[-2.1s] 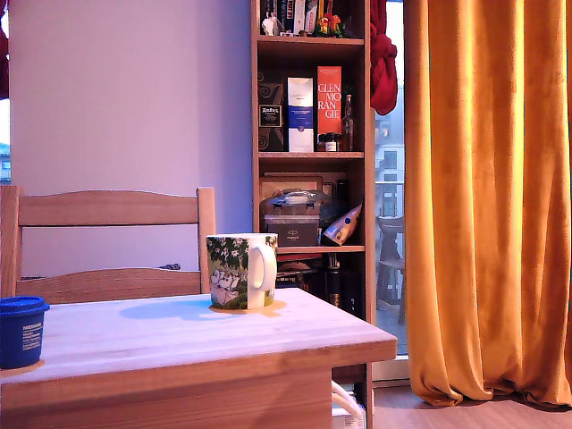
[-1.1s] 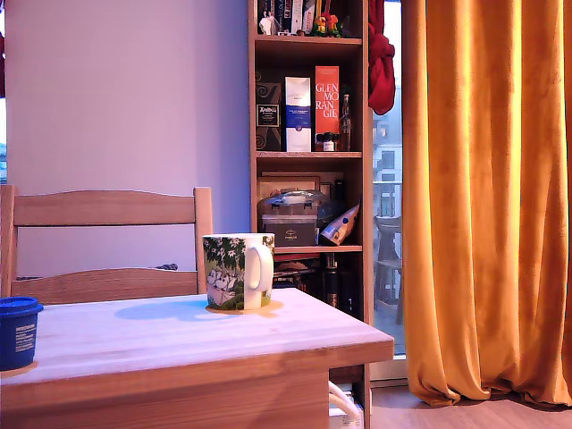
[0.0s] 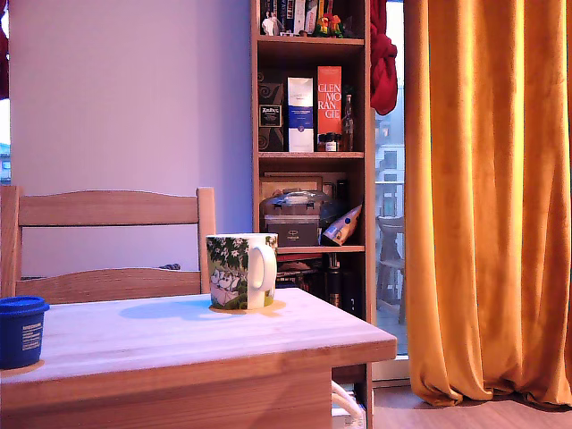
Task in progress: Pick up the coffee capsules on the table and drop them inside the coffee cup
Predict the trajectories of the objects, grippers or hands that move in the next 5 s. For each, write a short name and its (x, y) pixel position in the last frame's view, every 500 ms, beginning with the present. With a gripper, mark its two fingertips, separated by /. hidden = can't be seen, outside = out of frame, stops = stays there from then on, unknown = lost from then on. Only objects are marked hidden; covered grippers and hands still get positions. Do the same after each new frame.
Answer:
blue coffee capsule: (20, 332) (20, 332) (20, 332) (20, 332) (20, 332) (20, 332) (20, 332) (18, 329) (16, 323) (86, 223) (117, 166)
gripper: outside outside outside outside outside/(21, 289) outside/(45, 314) (6, 315)/(56, 325) (9, 335)/(51, 344) (21, 332)/(42, 337) (91, 235)/(110, 233) (124, 178)/(142, 174)

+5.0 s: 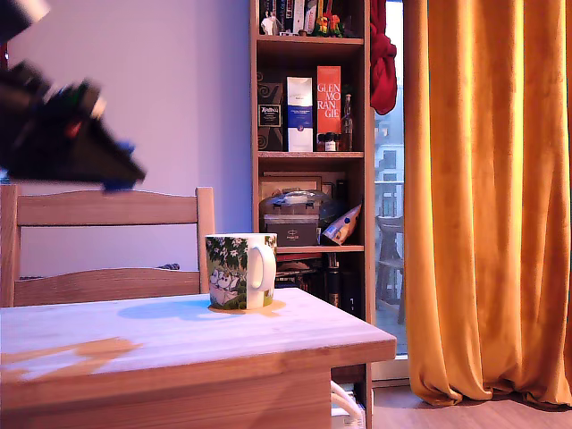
blue coffee capsule: (117, 166) (177, 156) (226, 189) (240, 208) (240, 208) hidden hidden hidden hidden hidden hidden
white coffee capsule: hidden hidden hidden hidden hidden hidden hidden hidden hidden (166, 299) (131, 299)
gripper: (124, 178)/(142, 174) (177, 170)/(195, 166) (236, 198)/(252, 194) (244, 222)/(260, 218) (244, 220)/(261, 217) (232, 228)/(274, 218) (235, 175)/(254, 168) (212, 161)/(212, 161) (147, 211)/(148, 211) (62, 253)/(63, 253) (57, 231)/(57, 231)

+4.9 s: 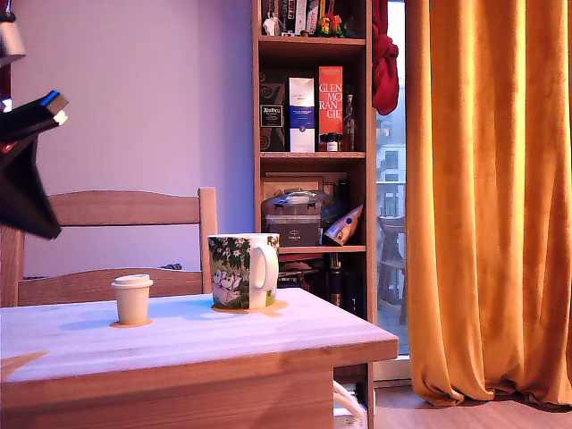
white coffee capsule: (131, 299) (131, 299) (131, 299) (131, 299) (131, 299) (131, 299) (131, 299) hidden hidden hidden (170, 163)
gripper: (53, 235)/(53, 235) (81, 205)/(82, 205) (58, 267)/(59, 267) (58, 257)/(83, 252) (48, 246)/(103, 236) (84, 252)/(133, 252) (108, 294)/(155, 298) (134, 305)/(180, 310) (141, 315)/(170, 318) (147, 313)/(164, 315) (156, 193)/(173, 192)

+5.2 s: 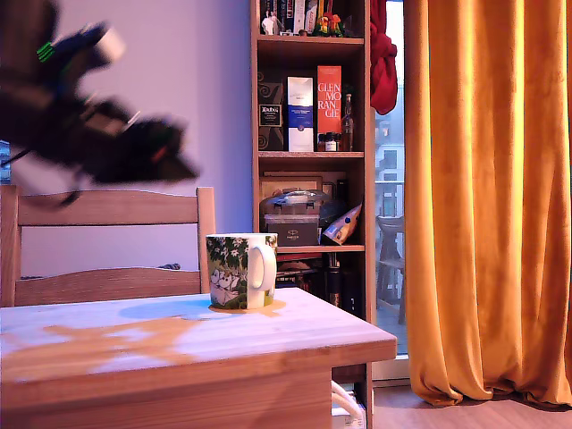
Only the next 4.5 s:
white coffee capsule: (170, 163) (224, 144) (230, 174) (235, 204) hidden hidden hidden hidden hidden hidden
gripper: (179, 177)/(196, 175) (234, 159)/(249, 155) (244, 219)/(259, 215) (244, 227)/(259, 224) (240, 228)/(272, 220) (242, 229)/(271, 222) (242, 163)/(242, 163) (171, 163)/(171, 163) (34, 171)/(34, 171) outside

